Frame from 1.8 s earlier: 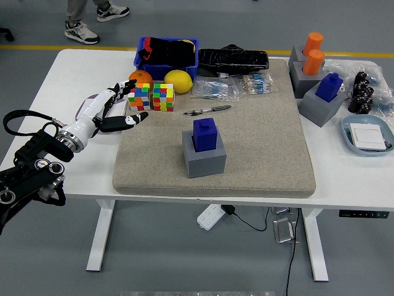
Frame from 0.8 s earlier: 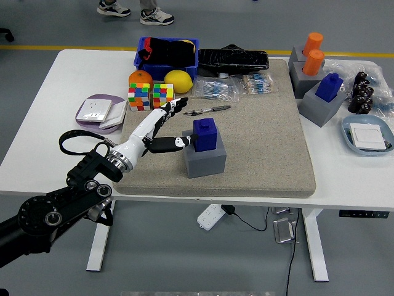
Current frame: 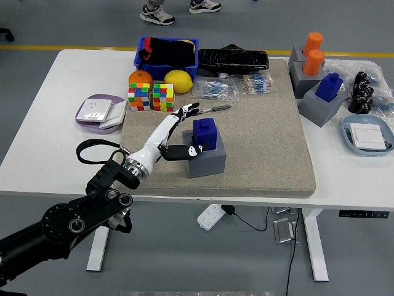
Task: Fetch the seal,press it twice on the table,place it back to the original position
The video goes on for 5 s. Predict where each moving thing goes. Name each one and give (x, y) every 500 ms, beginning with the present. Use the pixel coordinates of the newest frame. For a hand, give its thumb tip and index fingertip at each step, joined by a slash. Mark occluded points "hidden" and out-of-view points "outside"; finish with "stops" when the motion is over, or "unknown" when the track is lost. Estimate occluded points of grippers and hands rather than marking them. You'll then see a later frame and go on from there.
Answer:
blue block seal: (205, 135) (205, 135) (205, 135) (205, 135) (205, 134) (199, 118) (175, 113) (154, 129) (147, 139) (157, 124) (190, 120)
white and black robot hand: (207, 146)/(199, 104) (209, 145)/(201, 105) (209, 143)/(203, 106) (209, 141)/(203, 107) (210, 139)/(204, 107) (204, 123)/(196, 90) (180, 118)/(170, 86) (160, 133)/(149, 105) (152, 143)/(142, 117) (162, 129)/(152, 101) (194, 126)/(188, 94)

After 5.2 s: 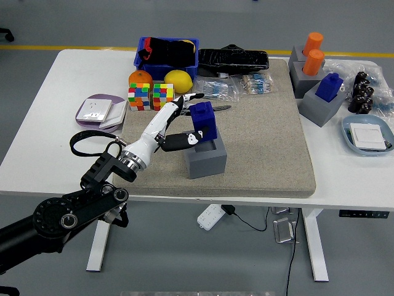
blue block seal: (204, 122) (206, 130) (204, 133) (204, 134) (204, 133) (203, 132) (203, 134) stops
white and black robot hand: (207, 129)/(203, 95) (209, 137)/(207, 105) (208, 139)/(206, 108) (208, 140)/(206, 109) (208, 139)/(206, 108) (207, 139)/(205, 107) (207, 142)/(206, 111) (205, 141)/(205, 110) stops

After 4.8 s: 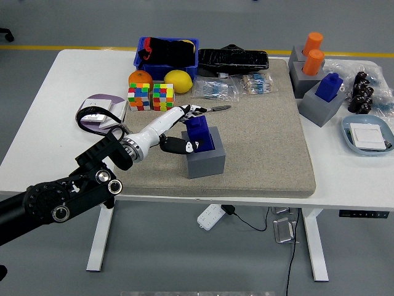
white and black robot hand: (203, 142)/(206, 110) (205, 144)/(208, 113) (205, 147)/(208, 113) (206, 151)/(206, 110) (191, 114)/(186, 84) (144, 62)/(132, 47) (99, 44)/(80, 32) (96, 43)/(76, 29) (99, 49)/(80, 35) (99, 49)/(81, 36) (103, 50)/(85, 36)

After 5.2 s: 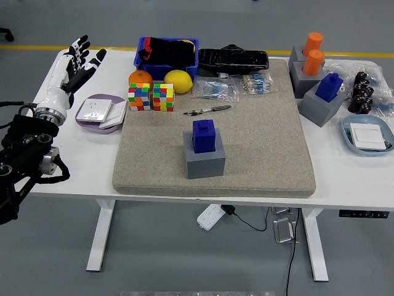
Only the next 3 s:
white and black robot hand: (105, 51)/(87, 36) (105, 49)/(87, 35) (102, 44)/(84, 31) (103, 39)/(86, 26) (105, 38)/(89, 25) stops

